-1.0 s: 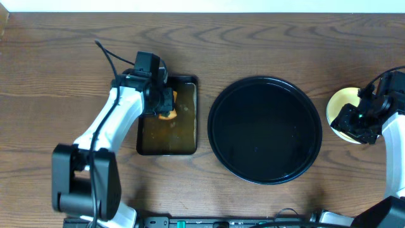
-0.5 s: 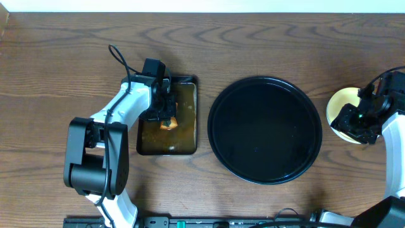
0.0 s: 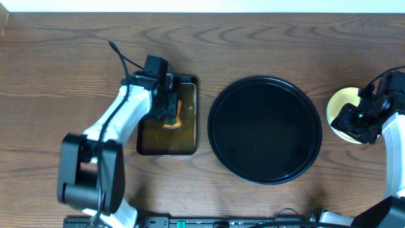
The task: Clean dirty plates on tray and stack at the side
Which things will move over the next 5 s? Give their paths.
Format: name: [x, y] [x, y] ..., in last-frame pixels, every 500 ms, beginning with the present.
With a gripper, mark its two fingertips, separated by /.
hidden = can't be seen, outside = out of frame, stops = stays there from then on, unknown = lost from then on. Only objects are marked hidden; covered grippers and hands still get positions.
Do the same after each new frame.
robot's left gripper: [161, 109]/[173, 111] [153, 102]/[169, 104] [137, 129]/[155, 129] [126, 135]/[147, 134] [115, 143]/[143, 141] stops
robot's right gripper: [333, 124]/[346, 131] [312, 114]/[327, 119] [291, 123]/[321, 128] [290, 136]/[323, 138] [300, 137]/[335, 140] [300, 138]/[335, 141] [306, 127]/[344, 129] [305, 123]/[343, 122] [291, 132]/[325, 127] stops

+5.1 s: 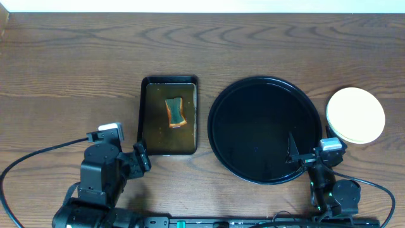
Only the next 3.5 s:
robot's left gripper: [114, 145]/[143, 142] [118, 137]/[145, 136] [117, 129]/[144, 129] stops

